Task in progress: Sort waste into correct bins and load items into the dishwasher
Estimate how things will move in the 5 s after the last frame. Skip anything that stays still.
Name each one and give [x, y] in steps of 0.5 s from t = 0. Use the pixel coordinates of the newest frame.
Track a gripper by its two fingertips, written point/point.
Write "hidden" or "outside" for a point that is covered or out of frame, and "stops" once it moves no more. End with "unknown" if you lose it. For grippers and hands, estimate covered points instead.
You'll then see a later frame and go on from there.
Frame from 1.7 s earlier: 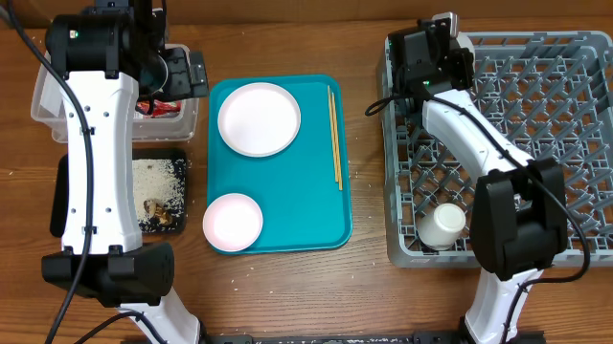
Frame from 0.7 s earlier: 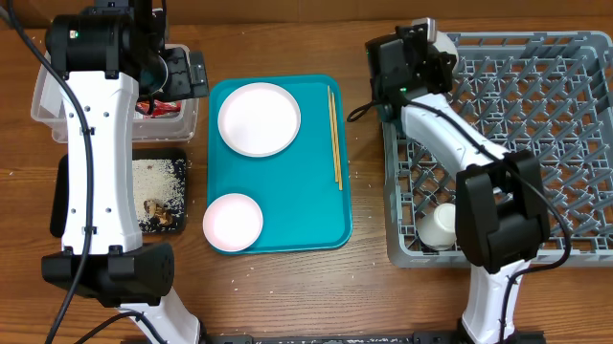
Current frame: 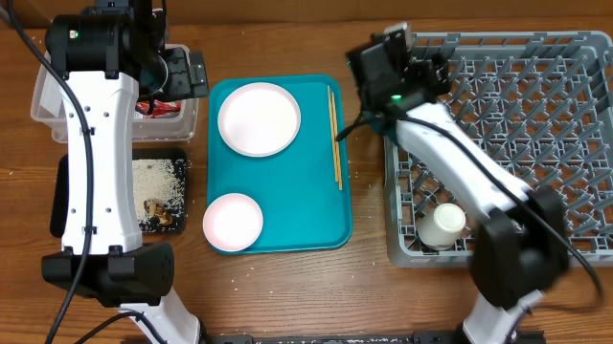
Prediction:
small pink bowl: [233, 222] [233, 222] [237, 220] [291, 194] [373, 157] [453, 123] [438, 141] [422, 160] hidden [415, 164] [415, 164]
robot's right gripper: [401, 80]/[447, 65] [288, 188]/[321, 182] [260, 210]/[287, 205] [307, 212]/[307, 212] [456, 132]/[457, 132] [474, 125]/[474, 124] [470, 129]/[470, 129] [408, 160]/[439, 135] [318, 110]/[367, 96] [288, 123]/[313, 121] [297, 138]/[310, 139]

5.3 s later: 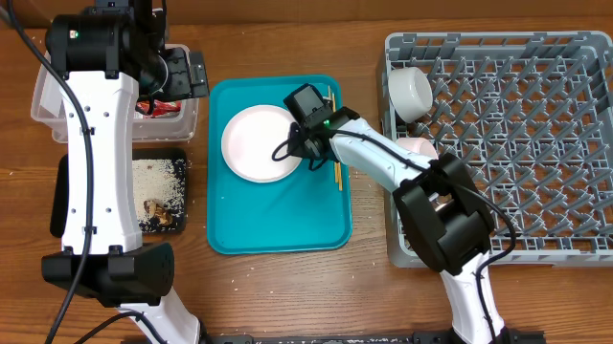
pink plate: [262, 143] [313, 107] [448, 54] [447, 60] [446, 67] [444, 74] [436, 74] stops
robot's right gripper: [311, 149]/[311, 149] [361, 117]/[362, 117] [523, 65]/[523, 65] [526, 63]/[526, 63] [506, 72]/[533, 59] [466, 73]/[524, 53] [351, 83]/[392, 73] [323, 132]/[350, 130] [323, 133]/[347, 132] [328, 135]/[351, 133] [331, 129]/[354, 127]

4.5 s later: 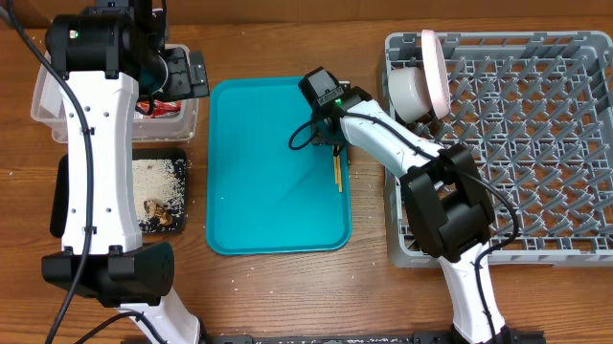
wooden chopstick: [333, 136] [333, 136] [333, 136] [335, 136] [334, 137] [331, 140] [331, 146] [331, 148] [347, 133] [432, 107] [484, 97]
wooden chopstick: [337, 143] [337, 143] [337, 143] [339, 144] [340, 144] [336, 147] [333, 153] [333, 154] [351, 140] [434, 114] [488, 103]
robot's right gripper: [328, 135]/[351, 133] [331, 129]/[354, 127] [323, 133]/[346, 130] [322, 136]/[342, 134] [333, 134]/[351, 132] [337, 137]/[341, 136] [331, 147]/[344, 147] [340, 158]/[343, 158] [338, 139]/[341, 138] [441, 101]/[445, 101] [494, 89]/[498, 89]

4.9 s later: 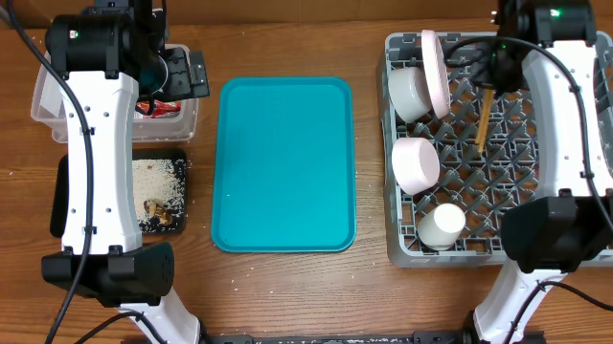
wooden chopstick: [487, 95] [473, 107] [459, 120] [450, 127] stops
wooden chopstick: [488, 101] [485, 112] [482, 122] [480, 128] stops
robot's left gripper: [146, 97]/[201, 86] [146, 97]/[201, 86] [146, 97]/[201, 86] [146, 97]/[201, 86] [146, 97]/[201, 86] [146, 97]/[201, 86] [146, 97]/[201, 86] [146, 97]/[201, 86] [146, 97]/[201, 86] [141, 111]/[199, 100] [136, 125]/[196, 119]
robot's right gripper: [494, 88]/[498, 89] [479, 104]/[515, 105] [495, 86]/[566, 96] [520, 110]/[602, 121] [514, 148]/[595, 154] [467, 184]/[529, 186] [444, 198]/[498, 196] stops

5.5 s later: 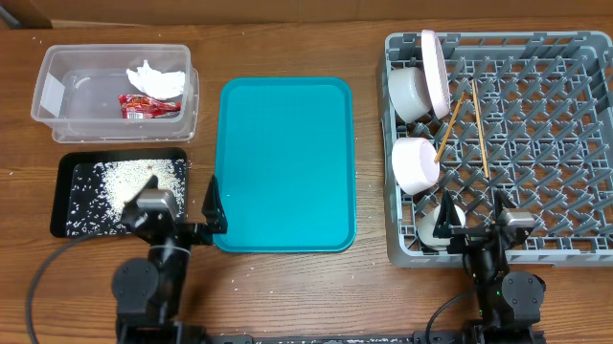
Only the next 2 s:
robot's left gripper: [158, 178]/[212, 177] [164, 199]/[217, 199] stops

